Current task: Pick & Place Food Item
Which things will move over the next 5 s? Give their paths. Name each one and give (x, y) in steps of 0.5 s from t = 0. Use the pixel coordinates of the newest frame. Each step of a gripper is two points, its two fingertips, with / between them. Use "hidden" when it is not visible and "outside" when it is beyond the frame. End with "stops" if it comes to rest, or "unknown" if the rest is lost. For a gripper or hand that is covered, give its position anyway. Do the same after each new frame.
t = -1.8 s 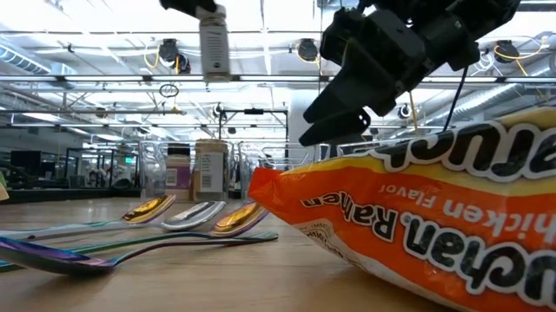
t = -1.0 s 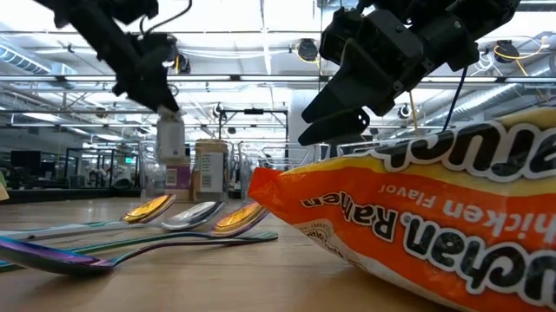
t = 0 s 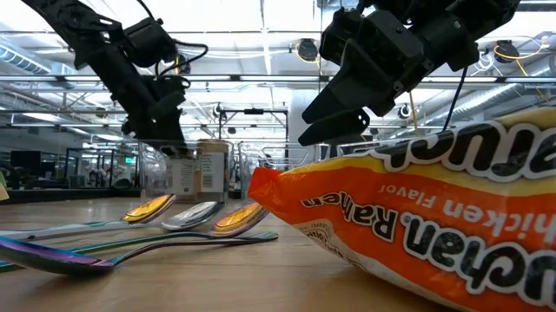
yellow and blue food packet: hidden hidden hidden hidden hidden hidden hidden hidden (390, 57) (323, 64) (283, 103)
robot's left gripper: (175, 155)/(188, 152) (175, 115)/(186, 104) (171, 82)/(174, 65) (164, 70)/(163, 53) (160, 93)/(162, 73) stops
robot's right gripper: (302, 129)/(299, 150) (318, 93)/(307, 130) outside outside outside outside outside (519, 115)/(519, 115) (391, 9)/(391, 9) (319, 32)/(319, 32) (292, 77)/(292, 77)

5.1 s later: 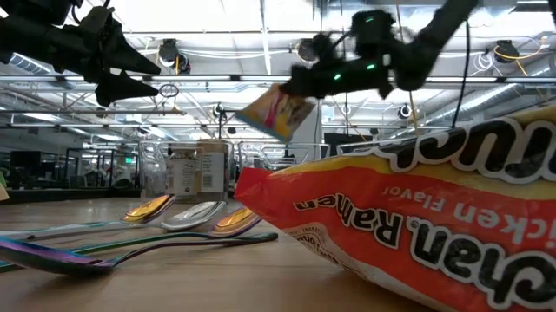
yellow and blue food packet: (276, 113) (279, 132) (282, 151) (285, 168) (283, 173) (281, 178) stops
robot's left gripper: (160, 94)/(162, 73) (160, 94)/(162, 74) (160, 94)/(162, 74) (160, 94)/(162, 73) (160, 93)/(162, 74) (160, 94)/(162, 73) (160, 93)/(162, 74) (165, 80)/(166, 57) (160, 82)/(157, 47) (128, 75)/(124, 31) outside/(10, 121)
robot's right gripper: (283, 91)/(283, 91) (282, 116)/(282, 116) (286, 134)/(286, 134) (282, 149)/(282, 149) (277, 141)/(280, 132) (290, 91)/(298, 84) (358, 22)/(346, 41) (427, 14)/(405, 40) (423, 22)/(403, 47) (422, 24)/(403, 49) (422, 28)/(403, 53)

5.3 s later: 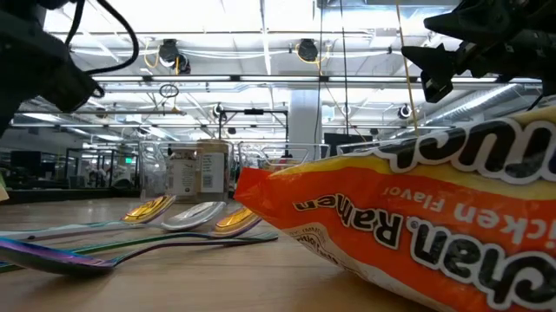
pink and green ramen packet: (1, 184) (3, 189) (41, 189) (169, 172) (236, 185) (238, 192) (239, 191) (254, 148) (272, 94) (284, 113) (286, 159)
robot's left gripper: outside outside (59, 187)/(60, 186) (211, 129)/(212, 127) (229, 121)/(229, 120) (252, 157)/(261, 149) (248, 184)/(258, 182) (267, 162)/(268, 162) (278, 65)/(278, 65) (292, 99)/(293, 99) (294, 142)/(296, 142)
robot's right gripper: (422, 29)/(403, 53) (422, 29)/(402, 53) (421, 30)/(402, 54) (421, 30)/(402, 54) (421, 30)/(402, 54) (413, 41)/(397, 64) stops

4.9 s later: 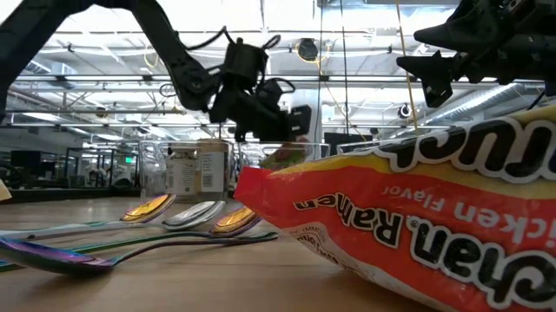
pink and green ramen packet: (286, 157) (285, 166) (284, 176) stops
yellow ramen packet: (2, 192) (2, 192) (2, 192) (2, 192) (2, 192) (2, 192) (2, 192) (2, 192) (2, 192) (6, 183) (41, 159)
robot's left gripper: (295, 138)/(296, 138) (297, 149)/(298, 148) (299, 150)/(312, 146) (286, 103)/(300, 100) (204, 57)/(208, 36) (85, 65)/(62, 29) (30, 112)/outside outside outside outside (43, 128)/(43, 127)

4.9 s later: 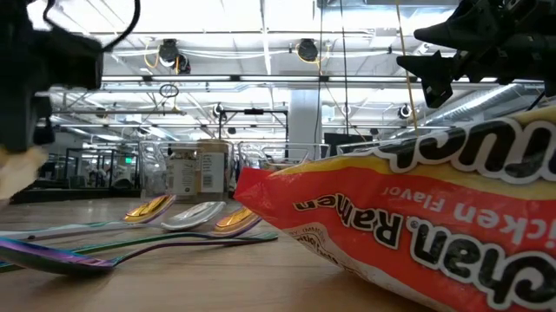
yellow ramen packet: (9, 175) (153, 98) (228, 50) (265, 75) (283, 127) (291, 154) (285, 165) (282, 170) (281, 172) stops
robot's left gripper: (15, 156)/(15, 155) (161, 20)/(161, 20) outside (265, 29)/(265, 29) (286, 86)/(286, 86) (290, 130)/(290, 129) (278, 126)/(278, 125) (279, 134)/(286, 128) (310, 116)/(321, 104) (288, 132)/(301, 128) (287, 156)/(301, 154)

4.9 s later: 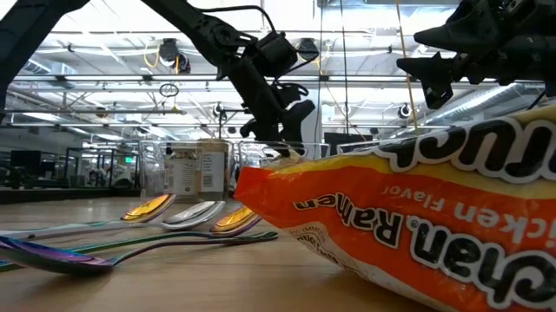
yellow ramen packet: (281, 175) (281, 175) (281, 175) (281, 178) (281, 178) (281, 178) (280, 177) (280, 176) (288, 162) (300, 146) (295, 140)
robot's left gripper: (289, 155)/(302, 153) (291, 155)/(295, 155) (283, 141)/(294, 140) (277, 171)/(295, 169) (292, 158)/(293, 158) (280, 163)/(293, 161) (283, 169)/(294, 167) (294, 161)/(295, 161) (300, 145)/(300, 145) (311, 123)/(311, 123) (283, 111)/(283, 111)

